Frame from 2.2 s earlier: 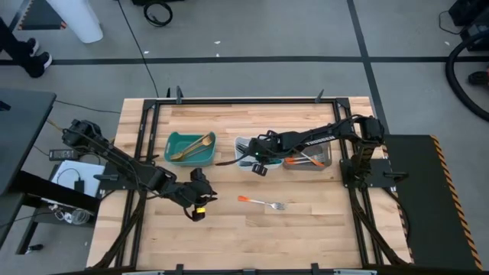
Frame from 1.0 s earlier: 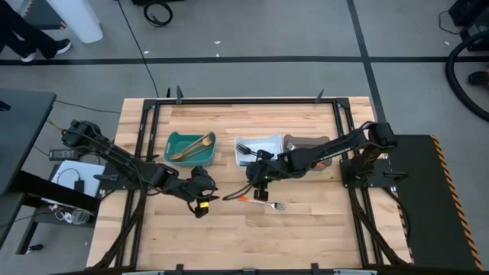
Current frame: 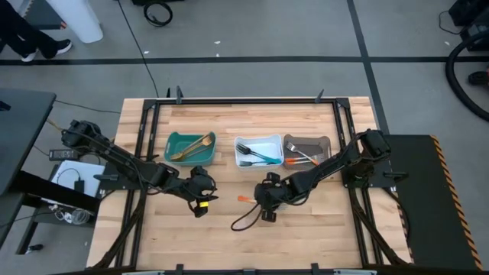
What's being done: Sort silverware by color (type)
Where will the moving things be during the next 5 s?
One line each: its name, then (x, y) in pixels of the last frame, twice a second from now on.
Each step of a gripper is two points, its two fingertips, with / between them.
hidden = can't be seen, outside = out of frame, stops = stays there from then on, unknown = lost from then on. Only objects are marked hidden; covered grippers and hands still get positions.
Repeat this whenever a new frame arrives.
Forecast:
robot's right gripper: (259, 204)/(260, 196) (265, 208)/(266, 200) (268, 209)/(269, 200) (269, 208)/(269, 201) (271, 203)/(271, 203) (275, 198)/(275, 198) (271, 198)/(271, 197) (266, 203)/(267, 196) (264, 203)/(264, 197) (265, 201)/(265, 200) (267, 197)/(267, 196)

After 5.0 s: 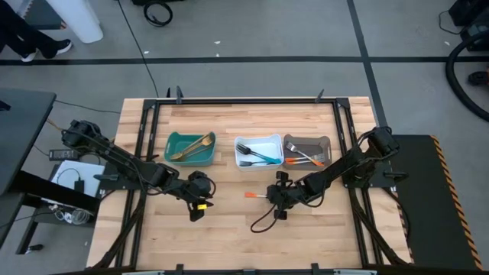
orange-handled metal fork: (268, 196) (272, 191) (276, 186) (287, 169) (298, 158) (303, 153) (306, 150) (305, 154) stops
robot's right gripper: (267, 197)/(267, 196) (267, 194)/(267, 194) (274, 185)/(274, 185) (285, 168)/(286, 167) (297, 158)/(298, 157) (306, 148)/(306, 147) (308, 149)/(308, 149) (307, 151)/(307, 150) (301, 152)/(304, 148) (290, 148)/(292, 144) (296, 142)/(298, 138)

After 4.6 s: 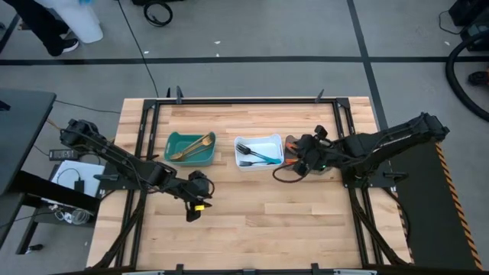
robot's left gripper: (211, 199)/(212, 206) (213, 186)/(212, 194) (210, 175)/(210, 184) (198, 159)/(198, 167) (186, 148)/(188, 155) (182, 147)/(183, 155) (189, 156)/(189, 164) stops
robot's right gripper: (291, 147)/(293, 143) (297, 142)/(299, 138) (303, 137)/(305, 133) (303, 137)/(305, 134) (309, 127)/(310, 124) (314, 126)/(315, 123) (307, 136)/(308, 133) (308, 131)/(310, 129) stops

